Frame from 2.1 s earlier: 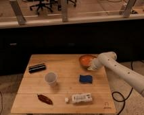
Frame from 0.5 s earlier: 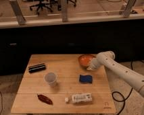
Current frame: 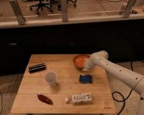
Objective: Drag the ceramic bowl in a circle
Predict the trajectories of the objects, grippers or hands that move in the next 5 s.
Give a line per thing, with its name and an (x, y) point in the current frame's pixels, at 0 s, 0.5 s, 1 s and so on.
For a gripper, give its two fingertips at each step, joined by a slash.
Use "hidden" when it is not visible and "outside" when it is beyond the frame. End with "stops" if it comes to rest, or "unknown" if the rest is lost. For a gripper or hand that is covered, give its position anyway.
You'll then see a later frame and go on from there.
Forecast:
orange ceramic bowl: (82, 62) (82, 62) (87, 62) (92, 62) (90, 62) (86, 63) (83, 63) (78, 64) (74, 65) (70, 66) (66, 66)
robot's right gripper: (82, 70)/(82, 69) (80, 71)/(79, 70) (91, 70)/(91, 70) (97, 71)/(97, 70) (92, 71)/(92, 70) (88, 72)/(88, 71) (86, 72)/(85, 71) (81, 73)/(81, 72) (77, 74)/(77, 73) (74, 74)/(74, 74) (71, 74)/(71, 73)

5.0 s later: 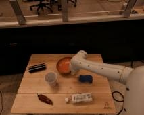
orange ceramic bowl: (66, 66) (65, 66) (65, 65) (66, 65) (66, 65) (67, 65) (68, 65) (69, 64) (69, 64) (69, 64) (68, 65)
robot's right gripper: (71, 74)/(71, 73) (70, 73)/(69, 73) (72, 73)/(71, 72) (72, 73)/(72, 72) (72, 72)/(72, 71) (73, 72)/(73, 71) (74, 71)/(74, 71) (74, 72)/(71, 69) (76, 71)/(76, 70) (74, 71)/(73, 70) (74, 71)/(74, 70)

